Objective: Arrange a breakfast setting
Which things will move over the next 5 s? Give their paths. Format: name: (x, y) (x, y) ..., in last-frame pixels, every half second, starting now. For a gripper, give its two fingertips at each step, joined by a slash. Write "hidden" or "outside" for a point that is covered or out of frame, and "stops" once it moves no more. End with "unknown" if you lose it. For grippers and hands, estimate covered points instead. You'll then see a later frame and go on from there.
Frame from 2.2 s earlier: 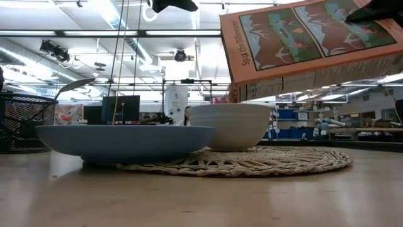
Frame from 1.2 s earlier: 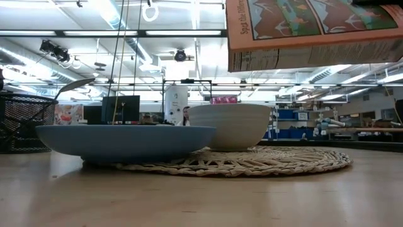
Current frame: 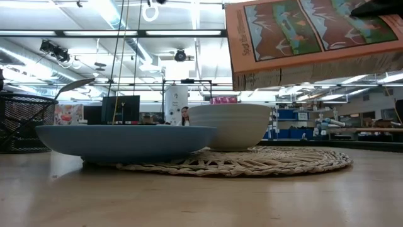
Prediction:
orange cereal box: (318, 37) (318, 37) (318, 38) (316, 40) (312, 43) (307, 46) (307, 46) (308, 44) (308, 40) (308, 33) (309, 30)
robot's left gripper: outside (219, 21)/(225, 5) (232, 19)/(237, 2) (230, 22)/(235, 6) (228, 29)/(233, 13) (227, 31)/(232, 15) (227, 31)/(233, 14) (228, 29)/(233, 12) (224, 23)/(229, 5) (219, 14)/outside outside
robot's right gripper: (349, 13)/(337, 36) (351, 13)/(338, 36) (353, 10)/(339, 33) (348, 18)/(335, 40) (339, 22)/(327, 43) (333, 25)/(322, 45) (333, 24)/(322, 45) (338, 18)/(326, 39) (337, 13)/(324, 34) (337, 11)/(325, 33) (339, 9)/(326, 31)

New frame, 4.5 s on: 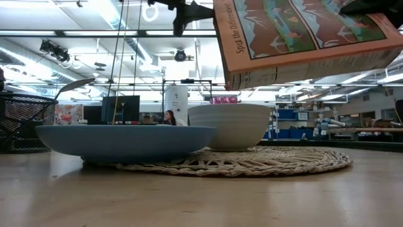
orange cereal box: (308, 33) (309, 30) (303, 10) (330, 1) hidden hidden hidden hidden hidden hidden hidden
robot's left gripper: (219, 14)/outside outside outside outside outside outside outside outside outside outside outside
robot's right gripper: (337, 11)/(325, 33) (339, 9)/(326, 31) outside/(321, 15) outside outside outside outside outside outside outside outside

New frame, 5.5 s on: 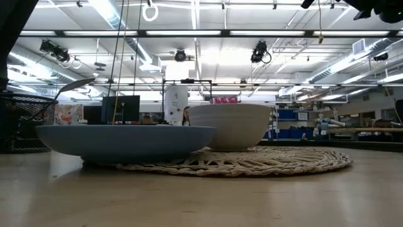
orange cereal box: hidden hidden hidden hidden (245, 0) (246, 0) (247, 0) (247, 0) (260, 0) (275, 4) (290, 33)
robot's right gripper: outside outside outside outside outside outside outside outside outside outside (292, 21)/(295, 24)

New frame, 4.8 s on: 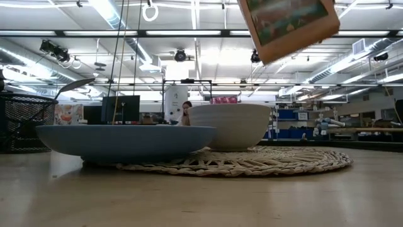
orange cereal box: (283, 8) (297, 53) (306, 72) (314, 90) (315, 94) (317, 94) (320, 94) stops
robot's right gripper: outside (301, 55)/(304, 56) (315, 85)/(320, 85) (313, 92)/(319, 92) (306, 97)/(321, 97) (319, 98)/(337, 99) (330, 100)/(349, 102) (339, 96)/(356, 99) (339, 49)/(353, 59) outside outside

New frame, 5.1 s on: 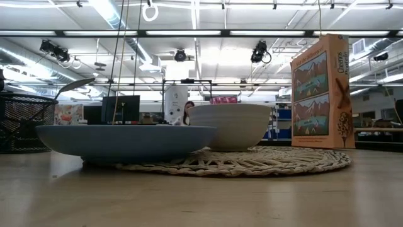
pink plastic cup: (224, 119) (224, 119) (224, 119) (224, 119) (224, 119) (229, 113) (239, 104) (263, 84) (258, 109) (254, 117) (251, 117)
robot's right gripper: outside outside (202, 69)/(206, 70) (217, 92)/(218, 92) (223, 106)/(222, 105) (222, 105)/(222, 105) (234, 83)/(234, 83) (257, 47)/(257, 47) (254, 95)/(254, 95) (249, 97)/(250, 97) (247, 97)/(247, 97)

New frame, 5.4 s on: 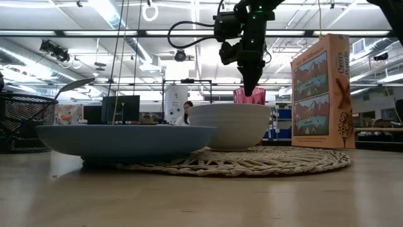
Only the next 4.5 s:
robot's left gripper: outside outside outside outside (95, 19)/(90, 2) (94, 60)/(106, 63) (94, 74)/(110, 83) (104, 76)/(103, 83) (92, 58)/(88, 47) (111, 68)/(108, 48)
robot's right gripper: (247, 96)/(247, 97) (236, 76)/(238, 77) outside outside outside outside outside outside outside outside

